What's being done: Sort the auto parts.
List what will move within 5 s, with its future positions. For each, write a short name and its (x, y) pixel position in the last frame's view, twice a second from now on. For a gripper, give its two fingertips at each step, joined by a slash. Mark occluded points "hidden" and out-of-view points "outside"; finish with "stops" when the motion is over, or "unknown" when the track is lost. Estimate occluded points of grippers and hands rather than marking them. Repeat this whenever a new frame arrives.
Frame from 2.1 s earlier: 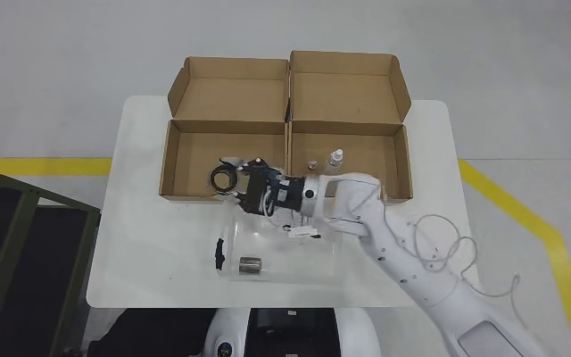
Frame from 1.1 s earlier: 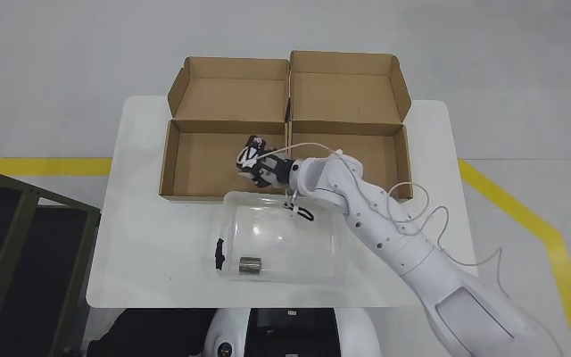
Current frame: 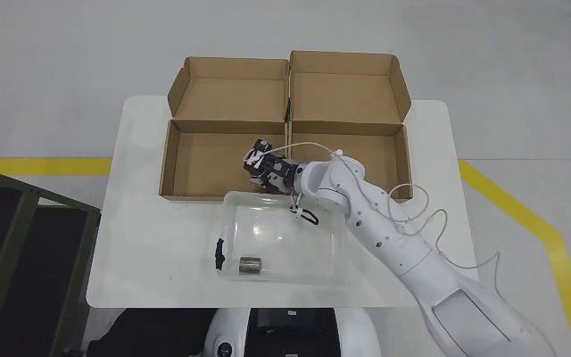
robot's right gripper: (250, 181)/(262, 160) (241, 186)/(262, 143) (229, 222)/(242, 167) (238, 257)/(244, 204) (249, 269)/(253, 220) (254, 273)/(256, 226) (256, 274)/(259, 228) (255, 266)/(259, 221) (253, 263)/(253, 237) (251, 263)/(251, 238) (248, 257)/(247, 240)

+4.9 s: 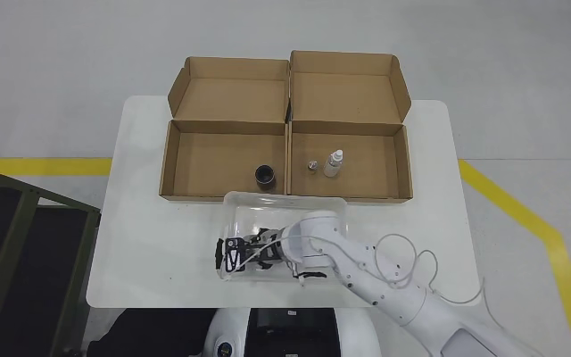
silver metal cylinder: hidden hidden hidden (302, 270) (302, 271) (302, 271) (302, 271) (302, 270) (300, 266) (297, 262) (294, 258)
robot's right gripper: (249, 259)/(248, 242) (254, 246)/(254, 231) (261, 239)/(261, 238) (265, 251)/(268, 219) (279, 262)/(284, 220) (289, 275)/(293, 232) (301, 282)/(303, 237) (304, 274)/(307, 238) (300, 269)/(302, 238) (297, 270)/(298, 242) (294, 262)/(295, 245)

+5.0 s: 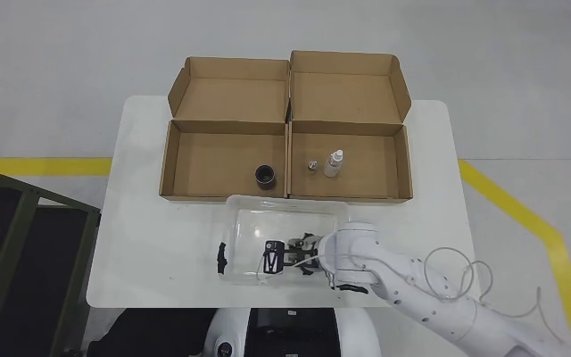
silver metal cylinder: (294, 258) (282, 239) (264, 220) (242, 197) (228, 173) (222, 167) (224, 171) (227, 175) hidden hidden hidden
robot's right gripper: (294, 262)/(295, 245) (282, 250)/(284, 233) (258, 230)/(262, 212) (237, 209)/(241, 190) (217, 188)/(222, 169) (215, 179)/(219, 162) (219, 179)/(224, 163) (224, 184)/(229, 169) (223, 189)/(230, 165) (200, 188)/(210, 154) (203, 192)/(219, 144)

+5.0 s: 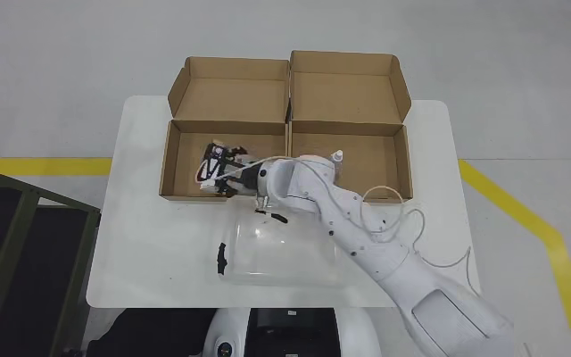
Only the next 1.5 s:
robot's right gripper: (203, 192)/(219, 144) (249, 210)/(279, 150) (309, 206)/(355, 158) (366, 212)/(423, 178)

